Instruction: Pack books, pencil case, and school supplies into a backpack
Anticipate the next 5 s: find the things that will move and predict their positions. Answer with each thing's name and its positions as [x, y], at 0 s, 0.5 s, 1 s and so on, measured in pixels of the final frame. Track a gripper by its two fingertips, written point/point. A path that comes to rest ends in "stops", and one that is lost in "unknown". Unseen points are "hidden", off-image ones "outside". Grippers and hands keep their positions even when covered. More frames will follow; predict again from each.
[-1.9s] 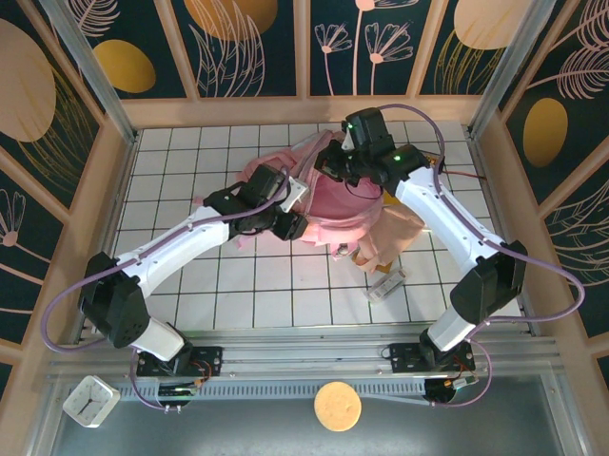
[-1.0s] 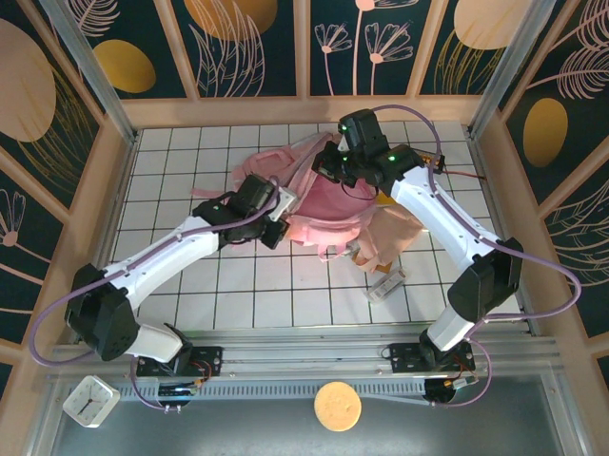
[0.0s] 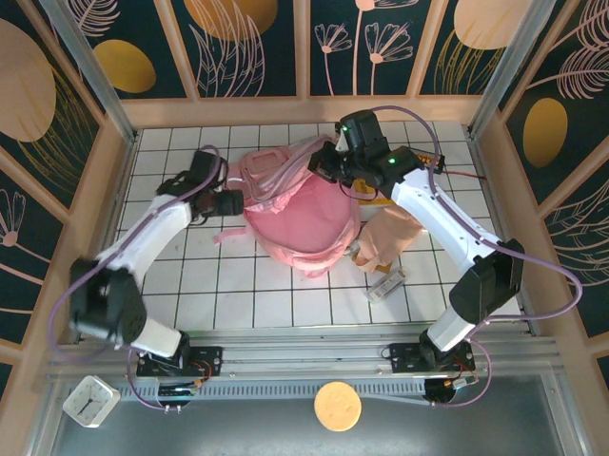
pink backpack: [297, 203] [287, 205] [273, 202] [267, 203] stops
robot's left gripper: [208, 204]/[236, 202] [247, 183]/[280, 196] [243, 182]/[244, 183] [200, 195]/[212, 194] [225, 195]/[259, 190] [312, 160]/[337, 149] [328, 168]/[351, 155] [331, 175]/[353, 163] [339, 182]/[361, 170] [341, 185]/[363, 174] [338, 187]/[361, 176]
robot's right gripper: [308, 165]/[309, 166] [280, 153]/[281, 154] [278, 158]/[289, 163] [368, 162]/[382, 170] [399, 172]/[415, 180] [400, 163]/[420, 174] [409, 165]/[428, 176] [407, 168]/[424, 179] [395, 174]/[411, 183] [392, 176]/[401, 181] [396, 170]/[398, 171]

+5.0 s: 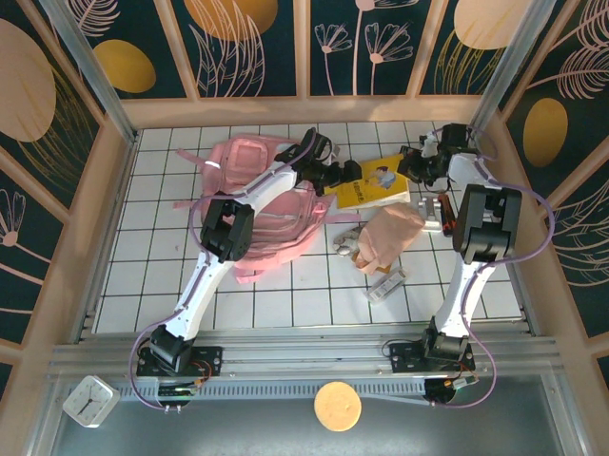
pink backpack: [266, 202] [255, 205] [253, 206] [253, 206] [253, 206] [253, 206] [253, 206] [253, 206] [253, 205] [252, 203] [251, 200]
yellow book: [369, 182] [373, 164] [337, 167] [307, 193] [301, 195] [295, 163] [294, 160] [294, 159] [301, 165] [322, 175] [342, 185]
robot's left gripper: [338, 187]/[360, 176] [304, 182]/[326, 170] [300, 120]/[321, 114] [300, 178]/[315, 175] [294, 182]/[303, 180] [285, 153]/[289, 142] [287, 149]/[287, 136] [286, 154]/[286, 141] [250, 164]/[277, 156] [255, 221]/[282, 240] [258, 226]/[276, 241]
robot's right gripper: [396, 169]/[397, 170] [397, 149]/[399, 150] [367, 150]/[368, 150] [331, 166]/[332, 167] [324, 165]/[329, 167] [327, 171]/[342, 178] [302, 166]/[315, 176] [301, 156]/[303, 158] [324, 165]/[327, 167] [361, 185]/[364, 188] [359, 183]/[362, 186]

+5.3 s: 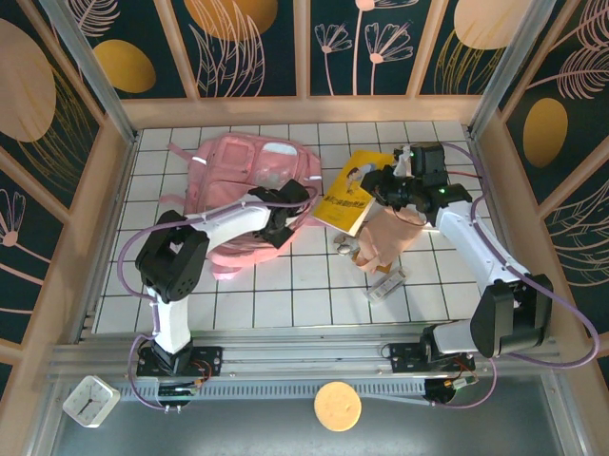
pink backpack: [250, 199] [257, 196] [258, 196] [258, 196] [257, 196] [258, 194] [262, 190] [267, 193] [276, 200] [289, 205] [288, 202]
yellow book: [354, 191] [352, 201] [356, 212] [364, 212] [364, 212] [364, 212] [352, 211] [339, 219] [321, 221] [297, 215] [294, 199]
robot's left gripper: [271, 232]/[271, 233] [294, 159]/[294, 159] [272, 227]/[294, 240] [278, 227]/[297, 240] [285, 230]/[294, 237] [292, 232]/[292, 232] [307, 200]/[308, 200] [312, 203]/[313, 203] [316, 194]/[316, 194] [328, 165]/[328, 165] [323, 168]/[324, 168]
robot's right gripper: [358, 183]/[361, 185] [355, 197]/[358, 199] [365, 203]/[368, 206] [369, 204]/[372, 206] [369, 204]/[372, 206] [369, 204]/[371, 207] [361, 205]/[364, 207] [341, 206]/[343, 208] [335, 215]/[337, 217] [300, 209]/[302, 211] [285, 185]/[293, 196]

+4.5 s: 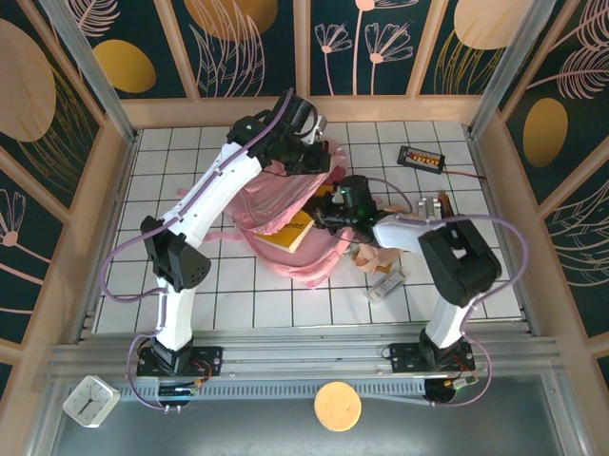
pink backpack: [289, 205] [288, 202] [284, 199] [281, 196] [280, 195] [279, 194] [273, 185] [266, 187] [267, 180] [272, 180] [272, 180]
yellow book: [297, 215] [294, 199] [291, 194] hidden hidden hidden hidden hidden hidden hidden hidden
robot's left gripper: [328, 165]/[328, 165] [323, 168]/[323, 168] [312, 160]/[312, 160] [286, 180]/[318, 175] [199, 187]/[230, 174] [209, 192]/[231, 182] [220, 186]/[221, 186] [222, 215]/[222, 215] [233, 184]/[233, 183] [242, 178]/[242, 177] [243, 177]/[243, 177]
robot's right gripper: [300, 209]/[301, 211] [285, 185]/[293, 196] [292, 193]/[310, 207] [302, 215]/[326, 231] [299, 229]/[322, 244] [301, 228]/[320, 241] [322, 199]/[323, 200] [319, 177]/[340, 185] [262, 223]/[278, 222] [257, 215]/[271, 219] [253, 200]/[264, 205]

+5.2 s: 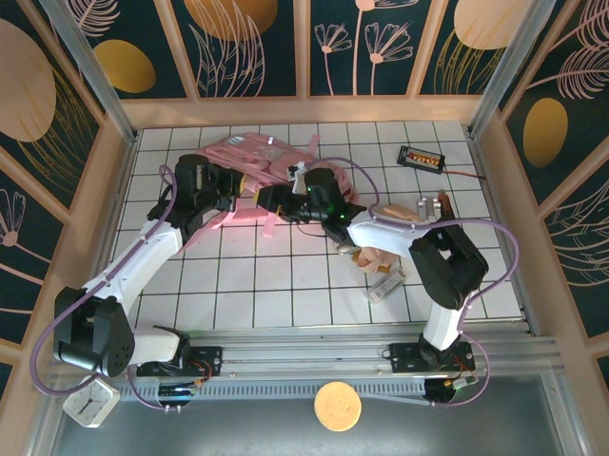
pink backpack: [272, 180] [272, 180] [271, 181] [256, 180] [251, 183] [246, 185] [243, 187] [241, 187] [240, 188] [240, 190] [237, 199]
robot's left gripper: [244, 175]/[244, 175] [245, 175]/[245, 175] [247, 178]/[247, 177] [212, 182]/[212, 182] [202, 210]/[213, 181] [227, 248]/[233, 218] [250, 242]/[253, 211] [255, 235]/[257, 228] [231, 227]/[232, 227] [219, 220]/[219, 220] [179, 215]/[211, 200]
robot's right gripper: [254, 198]/[263, 202] [259, 197]/[260, 198] [271, 208]/[271, 209] [310, 225]/[310, 226] [295, 229]/[296, 229] [281, 228]/[281, 228] [269, 230]/[270, 230] [263, 238]/[264, 238] [290, 231]/[290, 231] [315, 197]/[315, 197] [299, 213]/[299, 213]

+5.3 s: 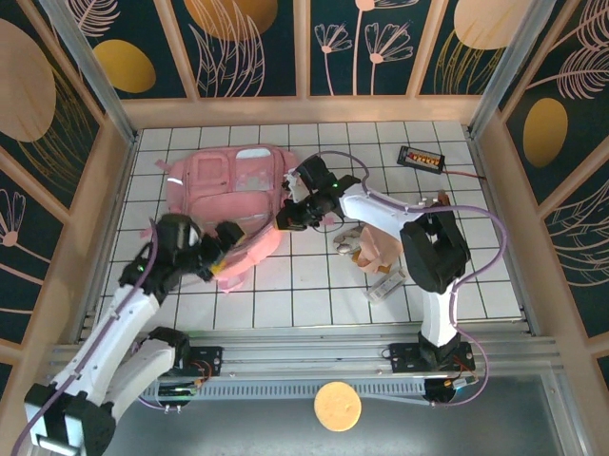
robot's left gripper: [224, 257]/[241, 232] [238, 279]/[241, 246] [236, 263]/[236, 259] [231, 272]/[232, 268] [231, 273]/[232, 269] [230, 271]/[231, 267] [229, 272]/[230, 268] [224, 284]/[238, 255] [226, 268]/[242, 238] [225, 278]/[238, 247] [235, 261]/[248, 230]
robot's right gripper: [276, 227]/[276, 227] [264, 239]/[264, 239] [279, 231]/[279, 231] [302, 207]/[303, 207] [278, 237]/[291, 233] [275, 241]/[280, 240] [296, 235]/[297, 235] [307, 217]/[322, 217] [271, 219]/[284, 217] [278, 223]/[287, 222] [279, 232]/[287, 231]

